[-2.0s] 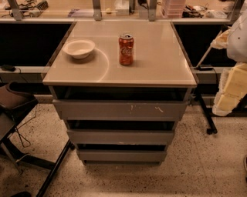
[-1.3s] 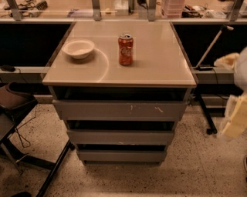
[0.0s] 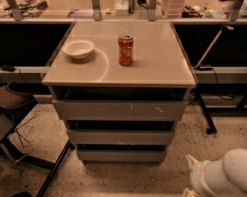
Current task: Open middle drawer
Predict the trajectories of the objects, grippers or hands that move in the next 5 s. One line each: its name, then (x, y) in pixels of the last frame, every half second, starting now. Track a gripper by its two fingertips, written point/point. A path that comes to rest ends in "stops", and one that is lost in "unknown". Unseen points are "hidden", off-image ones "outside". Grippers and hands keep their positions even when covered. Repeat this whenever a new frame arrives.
robot gripper: (186, 156)/(178, 195) (186, 152)/(174, 195) (180, 146)/(167, 195) (163, 130)/(151, 180) (158, 124)/(145, 174) (153, 128)/(139, 174) (148, 136)/(130, 177) (141, 133)/(119, 167) (136, 127)/(113, 159) (140, 126)/(116, 155) (144, 119)/(121, 144)

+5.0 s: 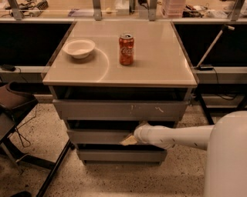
robot gripper: (144, 119)/(121, 144) (142, 118)/(121, 145) (141, 119)/(121, 144) (140, 121)/(123, 141) (136, 124)/(124, 139) (133, 128)/(124, 140) (131, 132)/(125, 142) (132, 134)/(127, 142) (128, 140)/(125, 145) (122, 146)/(120, 149) (123, 146)/(120, 149)

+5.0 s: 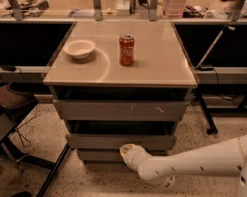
robot gripper: (123, 146)/(120, 149) (129, 141)/(117, 154) (135, 136)/(113, 159) (139, 132)/(110, 161) (138, 130)/(111, 161) (139, 128)/(113, 157) (142, 123)/(116, 149) (141, 124)/(116, 148) (140, 125)/(118, 145) (136, 127)/(119, 143) (132, 131)/(120, 144)

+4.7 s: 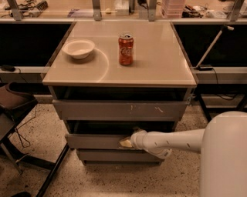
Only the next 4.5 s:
gray drawer: (121, 135) (121, 136) (119, 137) (119, 138) (120, 139) (120, 140) (120, 143) (120, 146) stops
robot gripper: (135, 128)/(120, 143) (131, 132)/(120, 144) (128, 134)/(119, 146) (128, 136)/(118, 148) (128, 138)/(119, 149) (128, 140)/(118, 152) (128, 146)/(119, 158) (128, 152)/(119, 164) (128, 154)/(119, 166) (128, 154)/(119, 166)

